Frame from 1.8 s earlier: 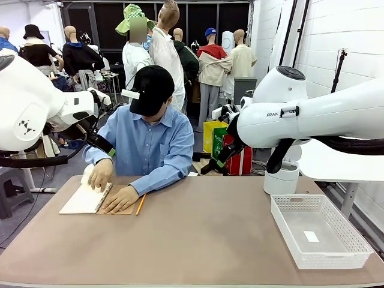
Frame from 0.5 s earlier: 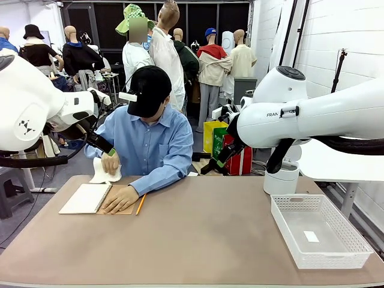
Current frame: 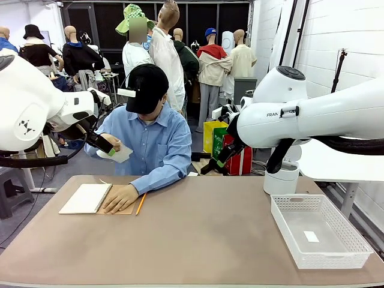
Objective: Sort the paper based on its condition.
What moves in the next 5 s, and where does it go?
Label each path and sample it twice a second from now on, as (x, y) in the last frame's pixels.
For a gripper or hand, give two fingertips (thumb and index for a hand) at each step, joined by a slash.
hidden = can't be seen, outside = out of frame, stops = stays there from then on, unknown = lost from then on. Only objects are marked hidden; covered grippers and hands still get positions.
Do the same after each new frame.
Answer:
white notebook paper sheet: (115, 152) (123, 158) (130, 157) (136, 155) (143, 154) (158, 161) (173, 167) (184, 172) (187, 173) (190, 173) (192, 174)
hand on the left: (120, 144)/(118, 151) (123, 160)/(120, 166) (122, 159)/(121, 166) (120, 157)/(122, 167) (119, 155)/(122, 168) (115, 166)/(116, 177) (110, 178)/(110, 186) (109, 184)/(107, 191) (110, 183)/(109, 190) (112, 183)/(111, 188) (110, 184)/(107, 190)
hand on the right: (109, 200)/(103, 209) (130, 156)/(122, 164) (138, 160)/(133, 165) (146, 164)/(144, 166) (154, 169)/(155, 166) (168, 170)/(167, 171) (182, 171)/(178, 175) (191, 172)/(185, 178) (192, 172)/(187, 179) (194, 173)/(188, 179) (196, 174)/(190, 180)
robot's right gripper: (236, 154)/(220, 165) (236, 154)/(220, 165) (236, 154)/(220, 165) (236, 154)/(220, 165) (236, 154)/(220, 165) (237, 155)/(220, 164) (244, 167)/(222, 163) (241, 178)/(220, 165) (241, 176)/(220, 164) (240, 179)/(222, 162) (230, 189)/(219, 165)

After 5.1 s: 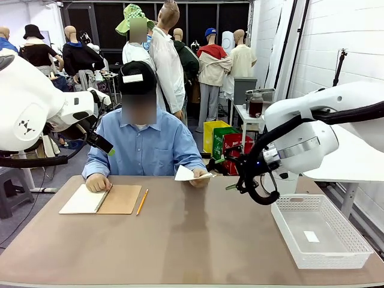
white notebook paper sheet: (193, 175) (193, 176) (194, 176) (195, 176) (200, 176) (220, 176) (240, 176) (256, 179) (256, 181) (275, 185) (285, 193)
hand on the left: (109, 184)/(106, 190) (111, 185)/(106, 190) (111, 185)/(106, 190) (111, 185)/(106, 190) (111, 185)/(106, 190) (109, 184)/(105, 189) (108, 182)/(104, 189) (109, 182)/(105, 188) (112, 180)/(108, 185) (120, 166)/(118, 172) outside
hand on the right: (196, 174)/(190, 181) (197, 175)/(191, 181) (197, 175)/(191, 182) (198, 175)/(192, 182) (194, 175)/(188, 181) (172, 172)/(168, 179) (150, 169)/(148, 177) (129, 171)/(126, 178) (122, 176)/(118, 184) (122, 168)/(120, 174) outside
robot's right gripper: (227, 189)/(217, 165) (218, 194)/(212, 169) (216, 191)/(211, 167) (211, 186)/(208, 171) (209, 178)/(209, 176) (209, 170)/(209, 170) (235, 156)/(235, 156) (260, 173)/(260, 173) (260, 173)/(260, 173) (281, 176)/(281, 176) (304, 186)/(304, 186)

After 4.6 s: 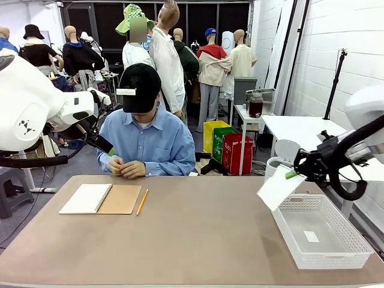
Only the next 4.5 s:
white notebook paper sheet: (280, 187) (286, 195) (292, 203) (298, 212) (299, 219) (300, 222) (302, 223) (304, 227) (306, 230) (307, 233)
robot's right gripper: (287, 178)/(287, 178) (308, 188)/(307, 188) (313, 193)/(313, 193) (302, 201)/(302, 201) (306, 209)/(306, 209) (307, 214)/(305, 214) (322, 220)/(305, 215) (337, 219)/(307, 215) stops

